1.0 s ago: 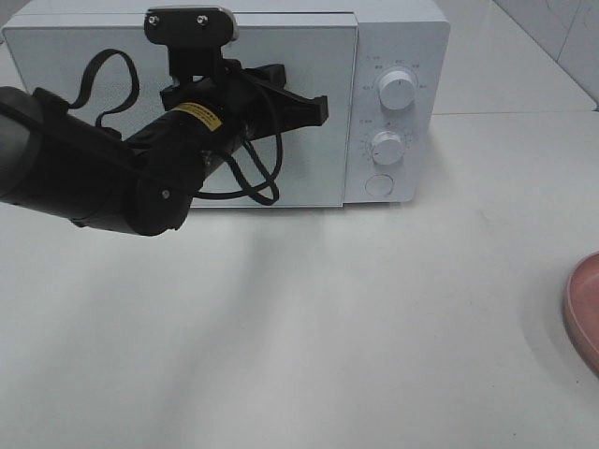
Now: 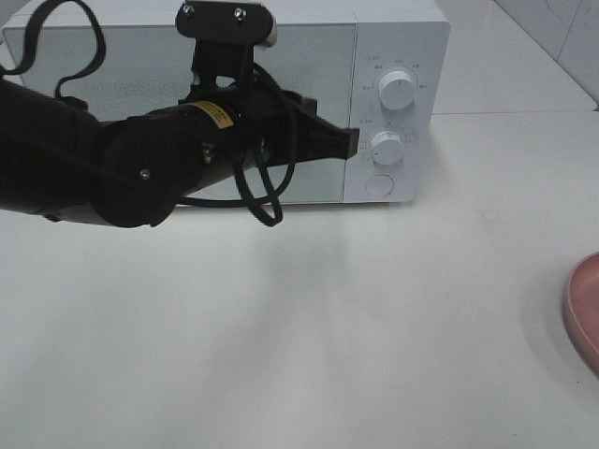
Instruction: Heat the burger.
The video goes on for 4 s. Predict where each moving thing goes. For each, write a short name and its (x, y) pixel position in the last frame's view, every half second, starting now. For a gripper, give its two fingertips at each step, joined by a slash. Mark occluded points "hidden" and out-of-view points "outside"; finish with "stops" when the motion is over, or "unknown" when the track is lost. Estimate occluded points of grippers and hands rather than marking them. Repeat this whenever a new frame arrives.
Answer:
black robot gripper: (354, 142)/(314, 109) (328, 268)/(322, 228) (174, 283)/(173, 226) (15, 232)/(3, 163) outside outside outside outside outside

